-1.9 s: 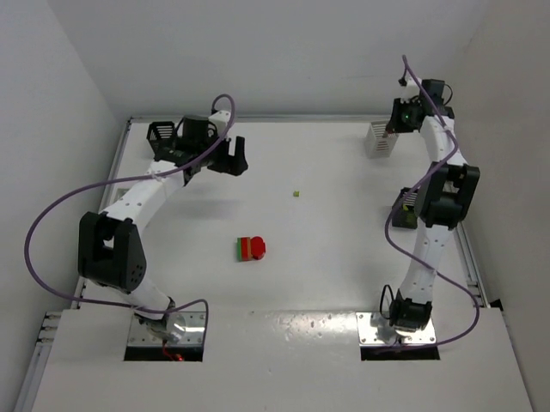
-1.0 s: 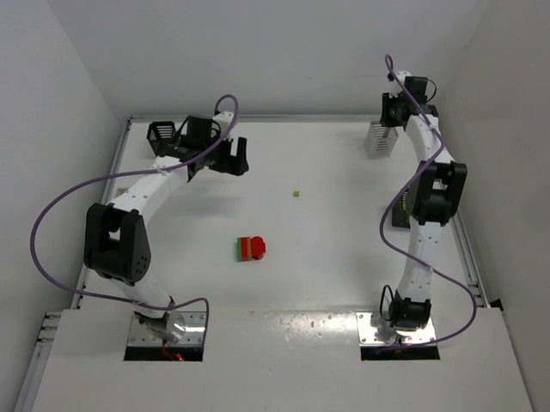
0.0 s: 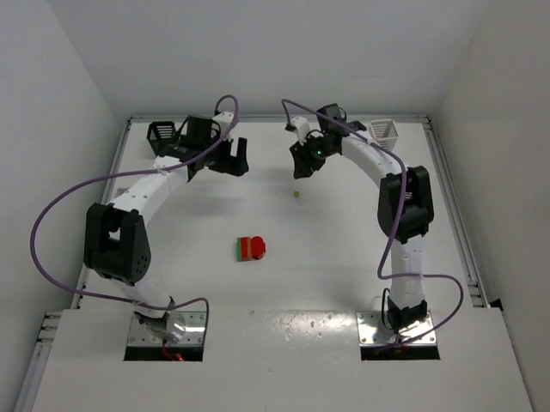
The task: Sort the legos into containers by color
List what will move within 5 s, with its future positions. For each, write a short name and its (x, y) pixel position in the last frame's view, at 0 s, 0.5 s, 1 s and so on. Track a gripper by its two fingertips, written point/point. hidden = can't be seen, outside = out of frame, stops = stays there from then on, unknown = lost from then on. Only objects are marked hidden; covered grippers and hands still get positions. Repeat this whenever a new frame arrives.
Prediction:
robot's left gripper: (225, 162)/(248, 168) (212, 156)/(234, 159) (213, 156)/(236, 159) (214, 156)/(236, 159) (213, 157)/(235, 160) (212, 156)/(235, 160) (210, 155)/(237, 164) (212, 157)/(239, 169) (216, 163)/(241, 178) (226, 209)/(239, 234) (230, 229)/(235, 258)
robot's right gripper: (295, 177)/(301, 170) (291, 199)/(295, 190) (295, 198)/(300, 188) (295, 199)/(299, 191) (294, 196)/(296, 193) (304, 202)/(305, 200) (380, 185)/(382, 184) (412, 194)/(415, 193) (412, 198)/(424, 195) (374, 208)/(385, 202) (362, 206)/(375, 200)

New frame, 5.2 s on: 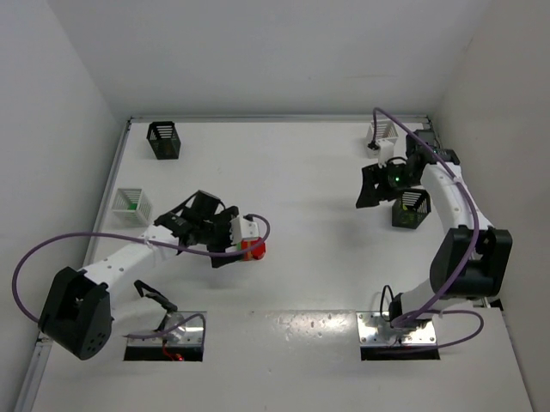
rounded red lego: (258, 248) (258, 248) (258, 248) (259, 247) (260, 248) (266, 244) (274, 236) (278, 229) (285, 218) (307, 189) (337, 151)
flat orange-brown lego: (249, 249) (249, 249) (249, 249) (250, 248) (252, 249) (258, 246) (265, 239) (269, 234) stops
long red lego: (244, 249) (244, 249) (244, 249) (245, 248) (247, 249) (253, 246) (260, 240) (264, 234) stops
robot's left gripper: (231, 231)/(235, 260) (238, 223)/(243, 252) (243, 229)/(245, 256) (243, 232)/(245, 259) (245, 236)/(245, 262) (248, 243)/(250, 261) (266, 223)/(272, 243) (265, 222)/(271, 241) (262, 221)/(269, 240) (258, 228)/(265, 246) (257, 223)/(265, 241)
robot's right gripper: (357, 206)/(371, 200) (344, 203)/(361, 197) (342, 205)/(360, 199) (341, 207)/(358, 201) (340, 208)/(358, 202) (326, 213)/(340, 216) (293, 210)/(303, 215) (277, 219)/(282, 221) (282, 210)/(285, 213) (302, 194)/(307, 194) (334, 150)/(341, 150)

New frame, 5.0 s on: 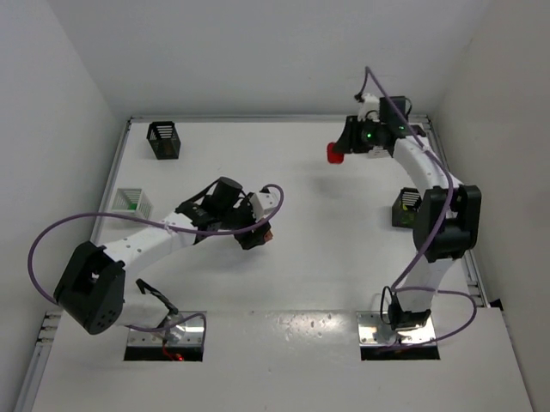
rounded red lego: (335, 153) (375, 113) (381, 115) (382, 135) hidden (382, 136) stops
flat orange-brown lego: (267, 232) (269, 222) (268, 222) (269, 219) (273, 215) (275, 213) (275, 212) (274, 212) (280, 195) (264, 190) (257, 202)
long red lego: (262, 231) (264, 221) (263, 221) (264, 219) (267, 214) (269, 212) (270, 211) (269, 210) (263, 218) (252, 215) (251, 215)
flat green lego: hidden hidden hidden hidden hidden (266, 209) (266, 209) (266, 209) hidden hidden (247, 215)
robot's left gripper: (257, 223)/(265, 241) (258, 214)/(267, 231) (257, 215)/(266, 232) (258, 212)/(267, 229) (262, 209)/(272, 225) (265, 206)/(275, 222) (265, 206)/(275, 222) (264, 206)/(274, 221) (256, 216)/(266, 232) (244, 210)/(255, 224) (243, 210)/(255, 223)
robot's right gripper: (334, 150)/(341, 149) (375, 109)/(383, 109) (383, 111)/(390, 112) (376, 117)/(390, 118) (318, 172)/(322, 176) (291, 190)/(295, 198) (275, 204)/(280, 212) (272, 209)/(273, 211) (287, 186)/(289, 190) (260, 191)/(269, 193) (264, 197)/(274, 200)

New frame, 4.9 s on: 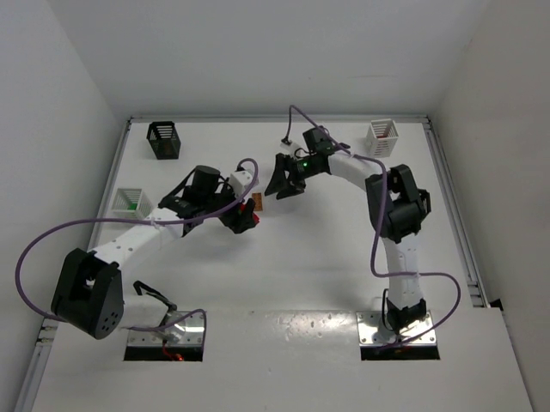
long red lego: (251, 215) (251, 215) (251, 215) (251, 215) (264, 205) (264, 199) (261, 192) (258, 192) (258, 192) (258, 192) (281, 175)
flat green lego: (247, 215) (247, 215) (247, 215) (247, 215) (259, 208) (259, 201) (256, 195) (254, 195) (253, 196) (254, 196) (245, 205)
robot's left gripper: (243, 210)/(255, 223) (244, 210)/(256, 224) (245, 210)/(257, 224) (244, 211)/(256, 225) (229, 204)/(247, 216) (246, 206)/(253, 200) (250, 197)/(255, 191) (251, 195)/(255, 190) (252, 193)/(254, 190) (252, 194)/(254, 190) (248, 206)/(250, 203)
robot's right gripper: (265, 195)/(276, 199) (252, 213)/(260, 220) (250, 215)/(258, 223) (251, 219)/(254, 223) (268, 208)/(270, 211) (265, 207)/(267, 209) (261, 194)/(261, 199) (258, 197)/(258, 201) (258, 196)/(258, 201) (258, 196)/(258, 200) (285, 174)/(285, 179)

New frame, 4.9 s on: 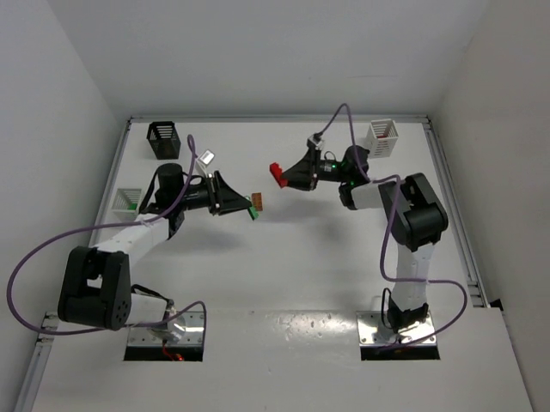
long red lego: (278, 175) (293, 174) (300, 188) (302, 193) (305, 190) (323, 172) (372, 120) (380, 121) (384, 130) stops
flat green lego: (251, 209) (216, 187) (134, 189) (125, 192) (129, 200) (132, 206) hidden hidden hidden hidden (132, 206)
robot's left gripper: (248, 205)/(251, 202) (215, 185)/(220, 184) (125, 181)/(136, 180) (116, 187)/(126, 184) (114, 190)/(129, 187) (116, 177)/(141, 175) (192, 142)/(221, 155) (199, 142)/(227, 154) (202, 145)/(230, 157) (227, 166)/(251, 175) (242, 182)/(259, 184)
robot's right gripper: (279, 178)/(278, 182) (293, 178)/(293, 181) (300, 193)/(303, 193) (304, 198)/(308, 197) (305, 195)/(309, 194) (317, 187)/(322, 187) (371, 124)/(378, 124) (379, 125)/(387, 125) (380, 130)/(392, 130) (376, 130)/(392, 130) (371, 146)/(387, 148)

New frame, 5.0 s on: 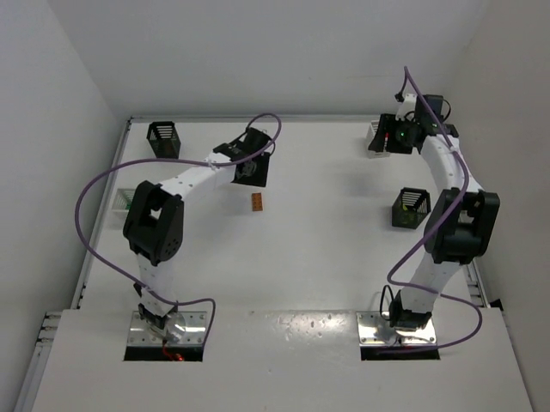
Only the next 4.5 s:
flat orange-brown lego: (257, 202) (257, 202) (257, 202) (256, 202) (248, 184) hidden hidden hidden hidden hidden
robot's left gripper: (242, 181)/(260, 184) (247, 193)/(264, 194) (248, 196)/(264, 196) (252, 198)/(261, 198) (237, 166)/(246, 165) (164, 96)/(173, 92) (155, 102)/(164, 98) (145, 127)/(153, 123) (143, 127)/(159, 119) (181, 78)/(205, 79)
robot's right gripper: (371, 148)/(387, 149) (368, 150)/(383, 151) (366, 154)/(381, 156) (366, 154)/(381, 156) (359, 177)/(372, 180) (355, 177)/(367, 179) (355, 178)/(367, 181) (355, 179)/(366, 182) (354, 180)/(366, 183) (348, 172)/(361, 174)

